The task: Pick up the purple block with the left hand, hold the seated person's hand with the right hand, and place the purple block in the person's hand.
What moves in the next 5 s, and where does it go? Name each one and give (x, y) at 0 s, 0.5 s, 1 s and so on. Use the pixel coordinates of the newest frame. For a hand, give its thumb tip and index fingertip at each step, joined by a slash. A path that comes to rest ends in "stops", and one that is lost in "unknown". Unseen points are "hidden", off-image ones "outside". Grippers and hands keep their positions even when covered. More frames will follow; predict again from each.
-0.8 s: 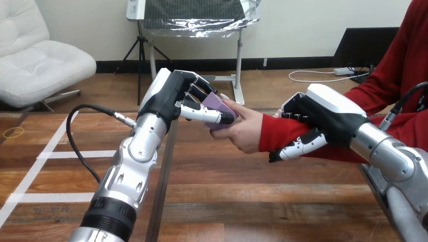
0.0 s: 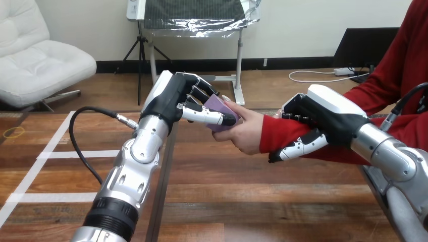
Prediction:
purple block: (219, 113) (221, 114) (221, 119) (219, 121) (218, 120) (219, 124) (225, 136) (242, 158) (273, 164) (277, 162) (277, 162)
left robot hand: (235, 121)/(219, 94) (236, 120)/(221, 94) (242, 112)/(226, 90) (237, 101)/(221, 89) (225, 94)/(213, 91) (221, 92)/(208, 90) (220, 91)/(206, 87) (221, 90)/(209, 80) (215, 88)/(208, 72) (207, 96)/(208, 70) (187, 119)/(195, 90)
right robot hand: (270, 158)/(283, 115) (272, 160)/(284, 116) (268, 159)/(281, 118) (265, 153)/(279, 118) (263, 151)/(261, 114) (263, 152)/(257, 111) (263, 151)/(258, 109) (261, 144)/(259, 100) (258, 134)/(253, 82) (267, 124)/(252, 59) (278, 147)/(250, 76)
human hand on the left: (223, 98)/(213, 132) (226, 97)/(216, 132) (226, 103)/(215, 137) (224, 106)/(212, 140) (223, 104)/(213, 138) (223, 107)/(215, 143) (227, 116)/(221, 154) (241, 139)/(239, 176) (276, 148)/(267, 177) (284, 146)/(270, 177) (284, 146)/(270, 176)
human hand on the right: (274, 115)/(278, 119) (274, 115)/(278, 119) (271, 116)/(276, 121) (271, 117)/(276, 122) (271, 118)/(276, 123) (271, 119)/(276, 125) (271, 120)/(276, 127) (271, 122)/(278, 129) (272, 122)/(278, 128) stops

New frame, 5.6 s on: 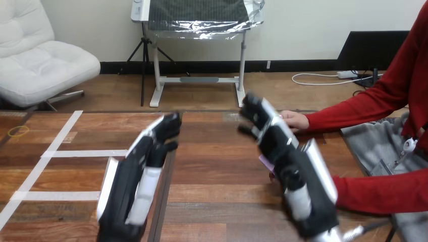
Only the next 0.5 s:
left robot hand: (163, 147)/(179, 115) (154, 158)/(171, 118)
right robot hand: (291, 174)/(247, 97) (293, 183)/(241, 111)

